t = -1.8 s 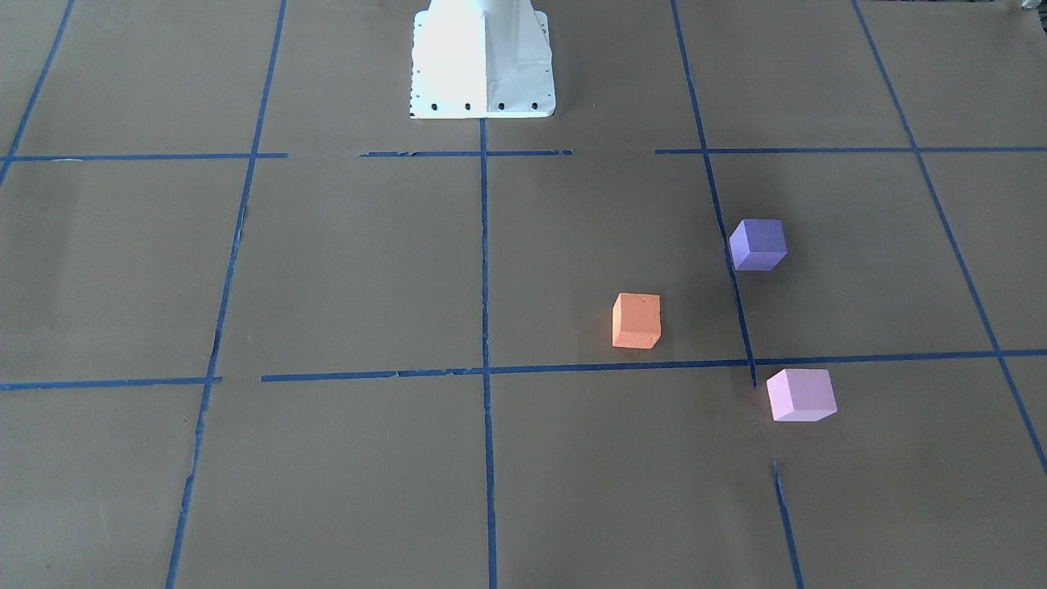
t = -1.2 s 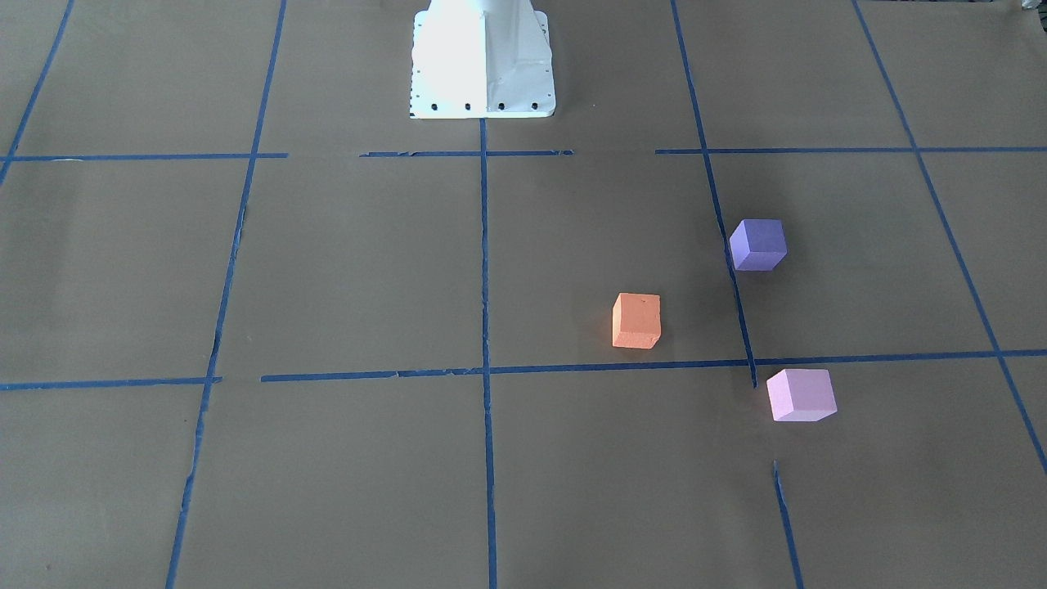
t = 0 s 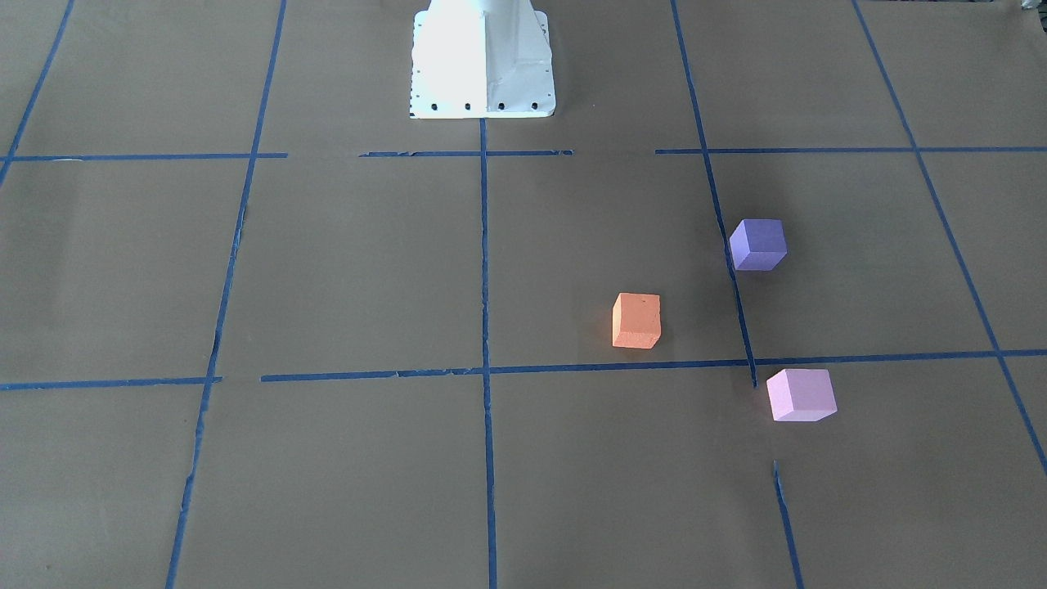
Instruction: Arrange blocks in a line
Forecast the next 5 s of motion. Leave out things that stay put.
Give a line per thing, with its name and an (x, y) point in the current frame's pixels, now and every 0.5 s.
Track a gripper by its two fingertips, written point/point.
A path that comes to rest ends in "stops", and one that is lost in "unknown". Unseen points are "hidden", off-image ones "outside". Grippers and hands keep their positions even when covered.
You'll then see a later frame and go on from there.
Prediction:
robot's left gripper: outside outside/(1032, 268) (902, 315)/(839, 296) (739, 314)/(675, 299) (689, 305)/(628, 291) (682, 318)/(623, 309) (667, 319)/(609, 311) (660, 322)/(604, 314) (662, 328)/(607, 321) (650, 332)/(612, 327) (661, 326)/(624, 322)

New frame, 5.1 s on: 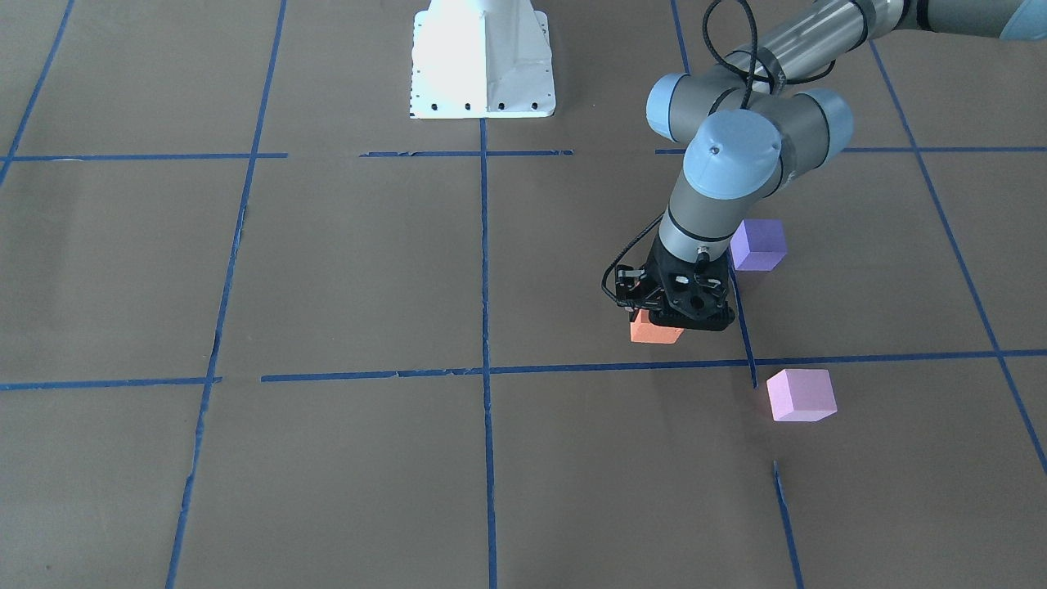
orange block: (656, 317) (738, 312) (810, 308) (801, 316) (793, 316) (785, 314) stops
robot's left gripper: (672, 323)/(634, 319) (775, 319)/(736, 316) (823, 313)/(786, 311) (818, 324)/(782, 323) (790, 321)/(756, 320) (787, 322)/(753, 321) (787, 321)/(753, 320) (788, 320)/(755, 320) (788, 321)/(756, 321) (801, 319)/(748, 318) (803, 305)/(748, 303)

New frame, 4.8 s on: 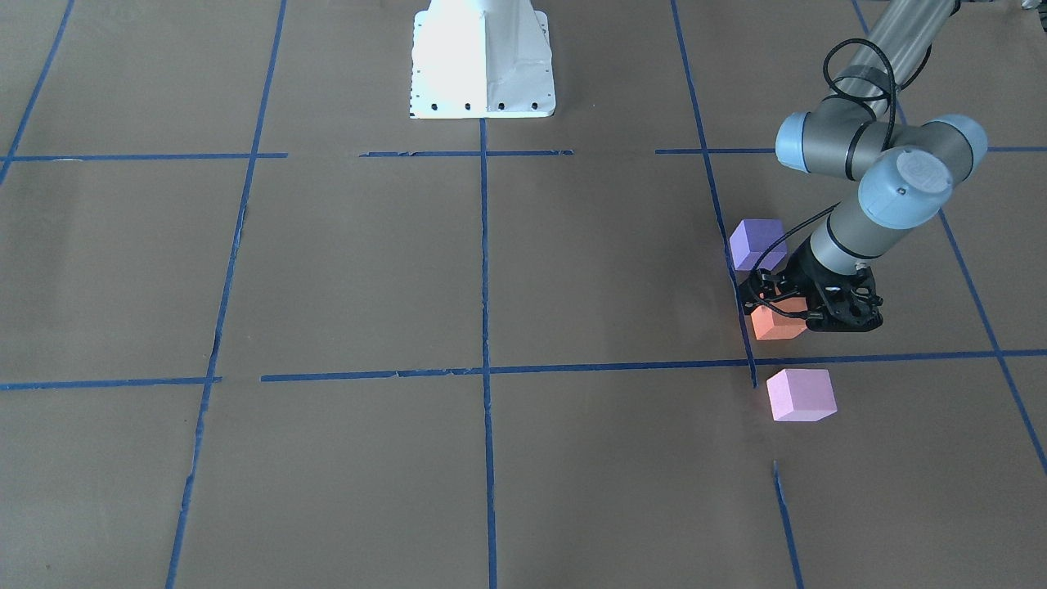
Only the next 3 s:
robot's left gripper: (800, 313)/(746, 312) (832, 289)/(775, 288) (877, 275)/(816, 278) (955, 282)/(887, 278) outside outside outside

